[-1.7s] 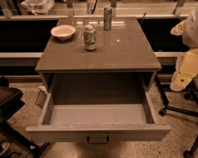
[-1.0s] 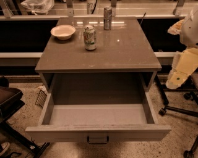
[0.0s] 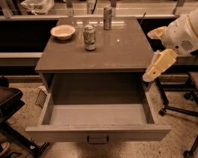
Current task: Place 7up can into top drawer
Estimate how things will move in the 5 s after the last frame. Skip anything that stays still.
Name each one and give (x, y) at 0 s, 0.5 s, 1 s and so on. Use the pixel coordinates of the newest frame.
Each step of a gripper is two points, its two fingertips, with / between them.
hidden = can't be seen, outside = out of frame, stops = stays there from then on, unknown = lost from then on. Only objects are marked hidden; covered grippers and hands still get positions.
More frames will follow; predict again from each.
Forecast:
robot gripper: (145, 79)/(148, 35) (143, 77)/(148, 33) (136, 68)/(145, 29) (126, 56)/(140, 24) (116, 44)/(136, 19) (112, 46)/(131, 22) (101, 48)/(121, 27) (91, 47)/(110, 28) (84, 42)/(100, 26) (82, 37)/(91, 27) (82, 36)/(88, 28)

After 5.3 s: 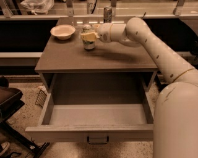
green and white 7up can: (88, 37) (87, 31) (92, 38) (99, 52) (107, 66) (99, 80) (94, 93) (90, 100) (88, 101) (87, 102) (87, 102)
robot gripper: (81, 36)/(87, 27) (80, 31)/(86, 21) (84, 39)/(90, 27) (92, 54)/(98, 40) (99, 69)/(106, 53) (92, 83)/(98, 68) (88, 97)/(92, 82) (83, 103)/(87, 89) (82, 105)/(86, 91) (81, 106)/(85, 93) (81, 107)/(85, 93)

